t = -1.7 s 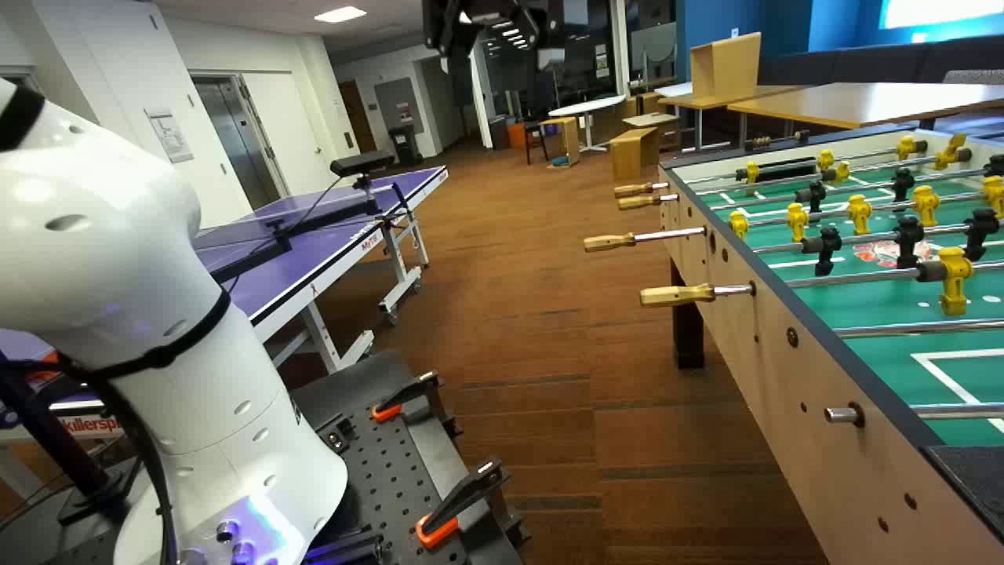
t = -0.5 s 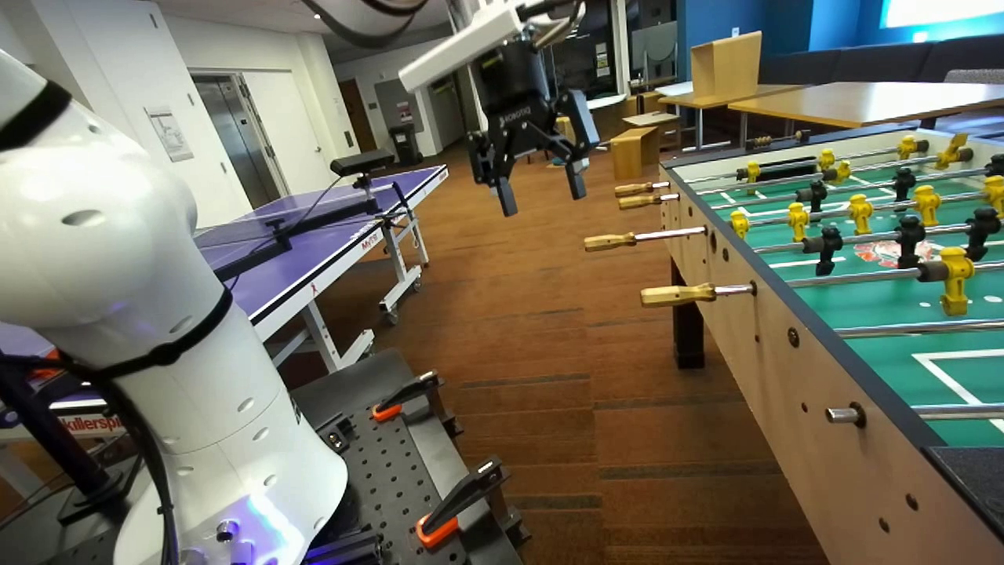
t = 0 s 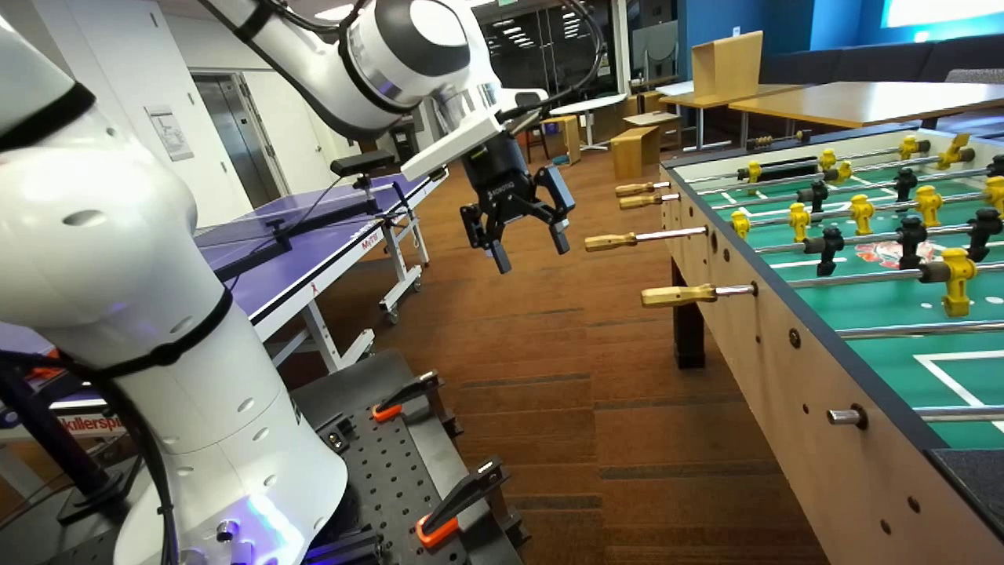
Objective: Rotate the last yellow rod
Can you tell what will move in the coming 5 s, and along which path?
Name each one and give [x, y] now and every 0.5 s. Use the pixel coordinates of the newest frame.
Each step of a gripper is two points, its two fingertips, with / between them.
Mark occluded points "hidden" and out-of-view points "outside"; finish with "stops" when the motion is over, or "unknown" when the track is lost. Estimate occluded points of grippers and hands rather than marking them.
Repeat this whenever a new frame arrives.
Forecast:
gripper: [564, 251]/[510, 269] [567, 249]/[513, 269] [609, 226]/[564, 262] [610, 257]/[583, 289] [600, 291]/[583, 321] [602, 291]/[585, 321] [607, 280]/[598, 319] [623, 279]/[619, 321] [638, 283]/[635, 325] [647, 282]/[644, 323] [651, 280]/[650, 319]

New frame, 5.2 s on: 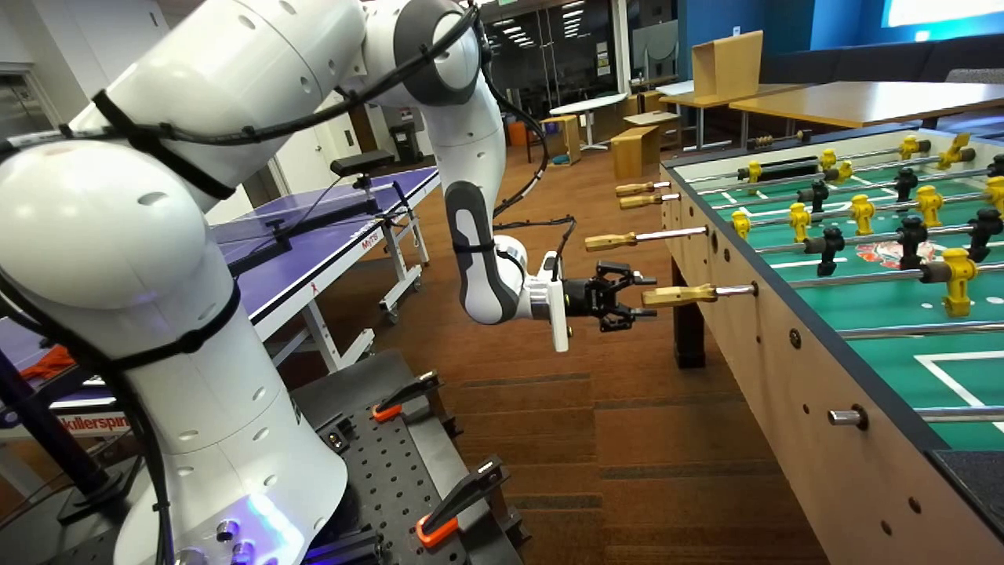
gripper: [655, 283]/[654, 312] [656, 291]/[656, 310] [656, 289]/[656, 310] [655, 289]/[656, 310] [654, 290]/[656, 308] [655, 293]/[656, 304] [655, 294]/[657, 303] [654, 296]/[656, 302] [651, 301]/[651, 298] [649, 305]/[649, 294] [649, 315]/[650, 298]

